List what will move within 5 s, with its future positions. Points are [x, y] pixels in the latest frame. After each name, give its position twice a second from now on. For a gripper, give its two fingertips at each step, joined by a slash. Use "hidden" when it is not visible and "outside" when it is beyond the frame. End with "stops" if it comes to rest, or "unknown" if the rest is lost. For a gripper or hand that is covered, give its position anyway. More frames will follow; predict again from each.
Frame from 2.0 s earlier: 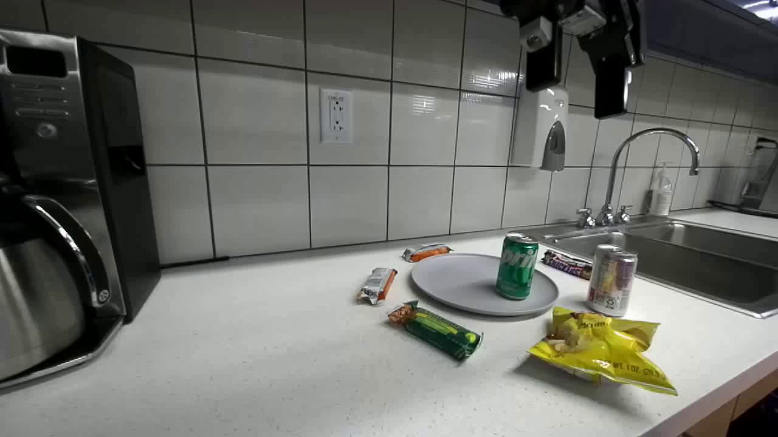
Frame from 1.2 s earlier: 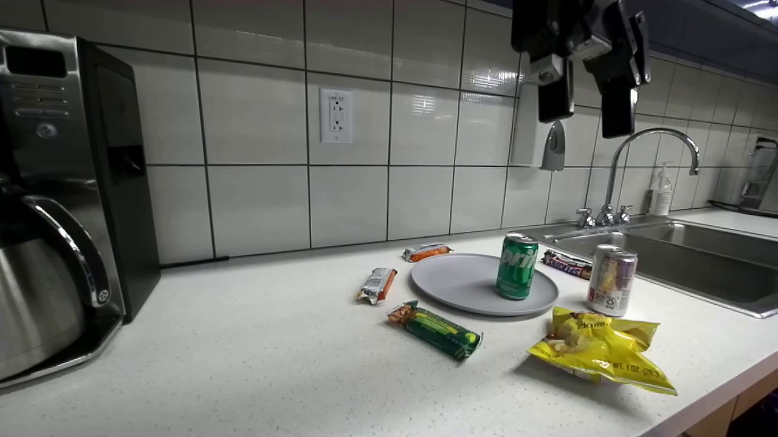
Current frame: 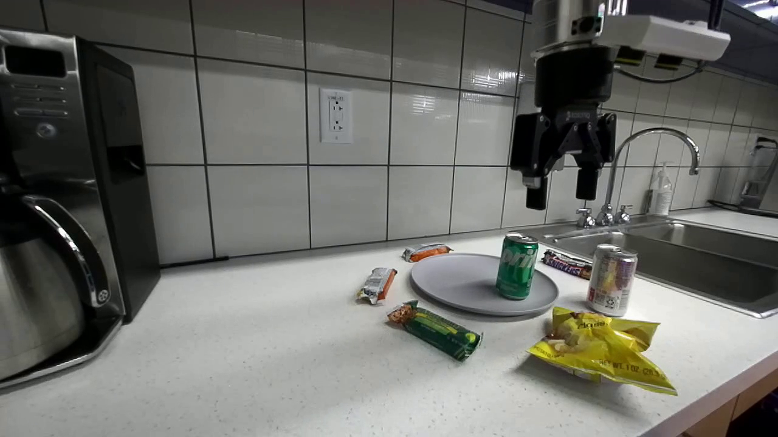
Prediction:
green soda can: [517, 267] [517, 267] [517, 267] [517, 267] [517, 267] [517, 267] [517, 267] [516, 267] [515, 265] [518, 260] [524, 241]
gripper: [581, 199]/[539, 209] [574, 217]/[533, 227] [570, 224]/[529, 231] [567, 222]/[526, 229] [567, 224]/[526, 231] [556, 243]/[516, 252] [546, 260]/[507, 268] [532, 259]/[496, 267] [523, 262]/[498, 268] [526, 258]/[501, 264] [534, 238]/[510, 242]

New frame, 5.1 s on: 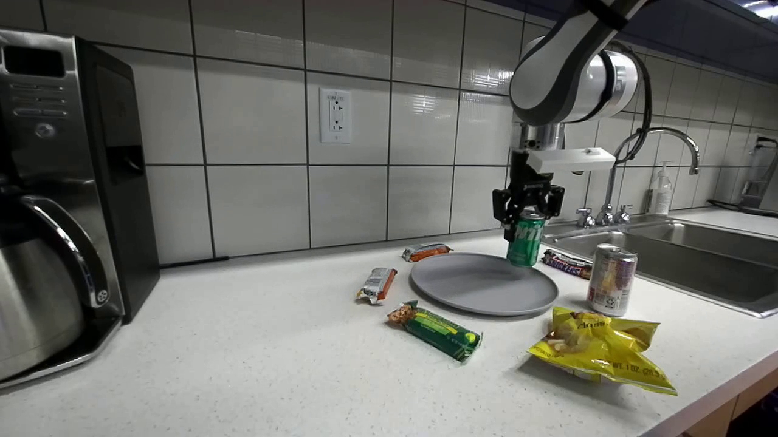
green soda can: [525, 238] [526, 222] [524, 226] [522, 231] [520, 236] stops
gripper: [535, 237]/[511, 241] [536, 221]/[512, 224] [531, 221]/[508, 225] [532, 229]/[509, 233] [531, 235]/[508, 238] [530, 236]/[507, 239] [535, 232]/[503, 235] [536, 228]/[501, 231] [535, 221]/[500, 225] [553, 219]/[516, 223] [583, 231]/[542, 237]

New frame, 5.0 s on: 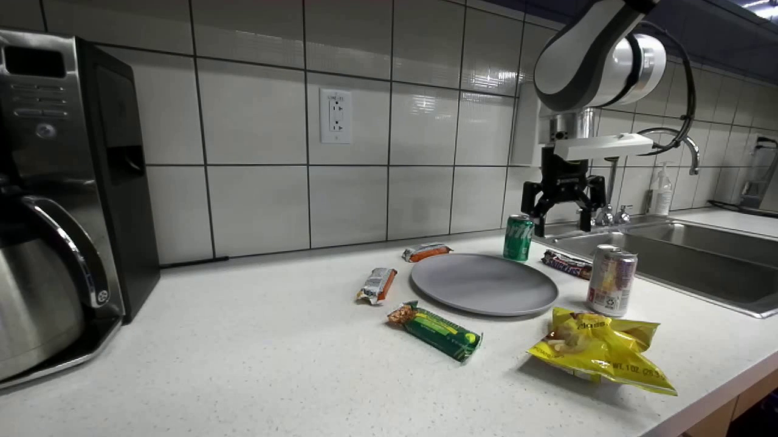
dark wrapped candy bar: [568, 265] [568, 265] [568, 265] [568, 265] [568, 265] [568, 265] [568, 265] [568, 265] [569, 265] [570, 265] [561, 245]
gripper: [583, 231]/[542, 237] [586, 232]/[545, 237] [586, 233]/[545, 239] [588, 233]/[549, 239] [586, 238]/[552, 242] [589, 250]/[558, 256] [586, 257]/[556, 263] [583, 258]/[554, 264] [575, 264]/[561, 267] [570, 264]/[564, 265] [561, 246]/[555, 247]

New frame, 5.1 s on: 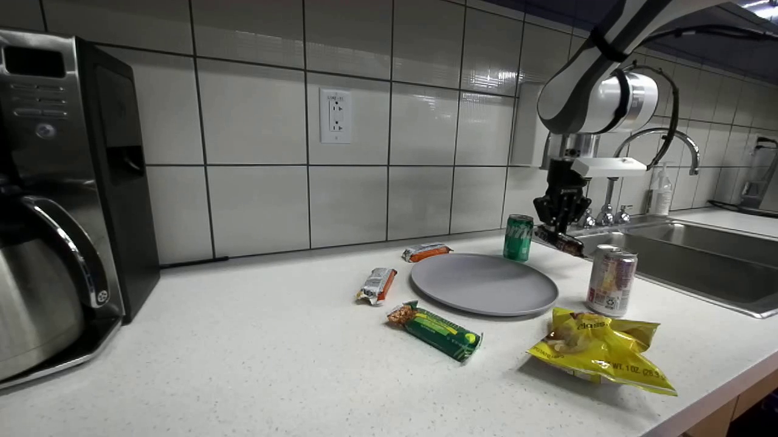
dark wrapped candy bar: [559, 240] [566, 218] [553, 222] [539, 228] [526, 237] [515, 256] [509, 267] stops
gripper: [559, 240]/[553, 241] [562, 217]/[556, 218] [558, 210]/[552, 211] [537, 217]/[532, 218] [521, 236]/[515, 237] [512, 256]/[507, 257] [506, 264]/[500, 265] [508, 260]/[493, 263] [512, 242]/[484, 248] [506, 229]/[478, 233] [498, 225]/[467, 228]

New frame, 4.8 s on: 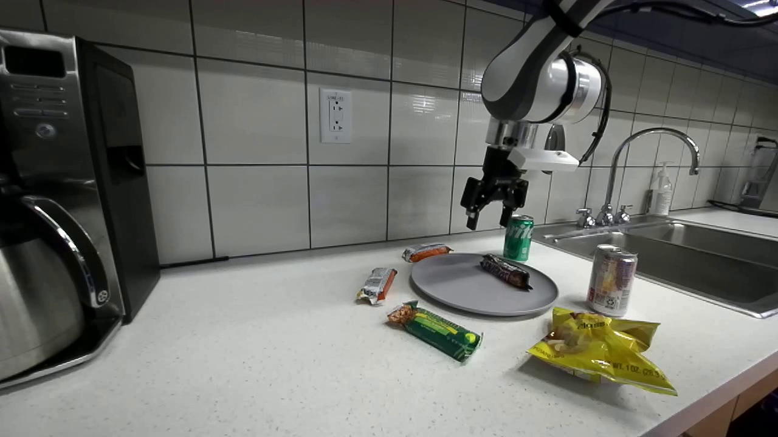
gripper: [502, 226]/[473, 229] [488, 227]/[455, 228] [475, 231]/[439, 230] [465, 236]/[427, 233] [458, 239]/[421, 234] [450, 238]/[414, 231] [449, 237]/[413, 231] [450, 239]/[414, 232] [447, 242]/[412, 233] [446, 242]/[412, 232] [442, 247]/[410, 237]

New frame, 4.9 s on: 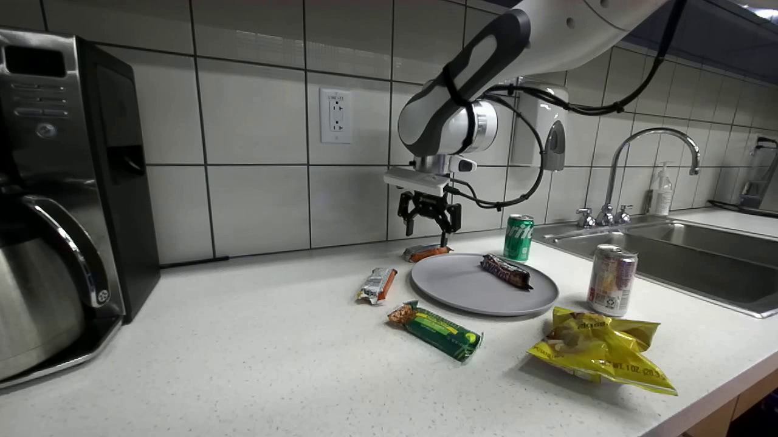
orange and silver snack bar: [427, 252] [427, 252] [426, 252] [423, 252] [420, 250] [419, 243] [423, 236] [430, 240] [438, 251] [444, 260] [444, 265]
gripper: [443, 246]/[410, 236] [440, 250]/[409, 240] [438, 252]/[409, 243] [430, 252]/[416, 247] [430, 251]/[416, 247] [427, 241]/[412, 238] [432, 235]/[417, 231] [440, 237]/[424, 234] [448, 248]/[431, 246] [456, 256]/[440, 254] [464, 254]/[436, 250]

